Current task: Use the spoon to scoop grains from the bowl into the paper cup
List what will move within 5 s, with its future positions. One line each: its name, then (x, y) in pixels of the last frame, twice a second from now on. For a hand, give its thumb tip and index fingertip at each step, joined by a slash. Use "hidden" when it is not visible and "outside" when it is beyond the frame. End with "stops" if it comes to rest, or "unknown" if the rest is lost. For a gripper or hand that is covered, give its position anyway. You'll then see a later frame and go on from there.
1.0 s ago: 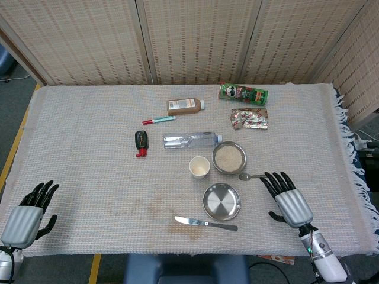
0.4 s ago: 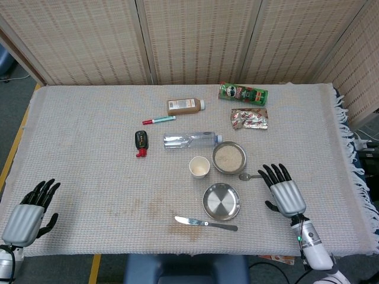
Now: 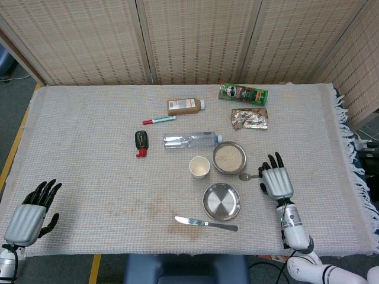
metal spoon: (256, 176) (256, 176) (256, 176) (256, 178) (255, 179) (253, 178) (253, 178) (266, 169) (267, 148) (248, 149) (242, 151)
right robot hand: (261, 184)/(261, 176) (265, 179)/(264, 169) (261, 179)/(259, 171) (259, 180)/(257, 173) (258, 180)/(255, 173) (258, 180)/(254, 173) (258, 179)/(254, 173) (272, 170)/(268, 164) (271, 149)/(267, 142) (249, 150)/(245, 144) (243, 152)/(238, 146)

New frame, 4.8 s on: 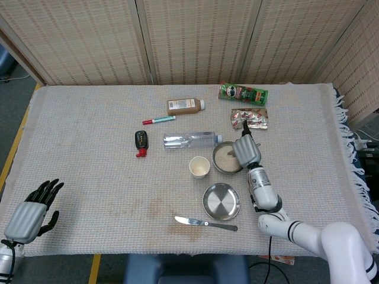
metal spoon: (242, 150) (240, 152) (241, 154) (236, 154) (221, 153) (211, 156) (205, 158) (204, 158) (204, 159) (212, 161) (227, 171)
right robot hand: (243, 151)/(238, 146) (243, 153)/(237, 148) (247, 153)/(241, 147) (242, 152)/(237, 147) (227, 152)/(221, 146) (218, 153)/(211, 148) (212, 155)/(207, 150) (212, 153)/(212, 147) (212, 153)/(211, 148) (218, 156)/(215, 151) (232, 169)/(225, 163)

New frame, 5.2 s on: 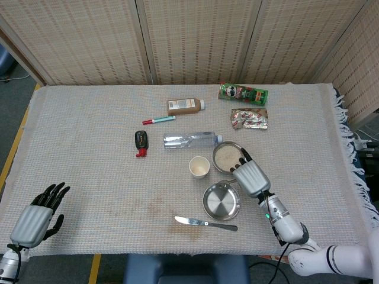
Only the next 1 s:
metal spoon: (233, 181) (224, 196) (224, 196)
right robot hand: (239, 178)/(232, 172) (231, 192)/(225, 186) (228, 195)/(216, 175)

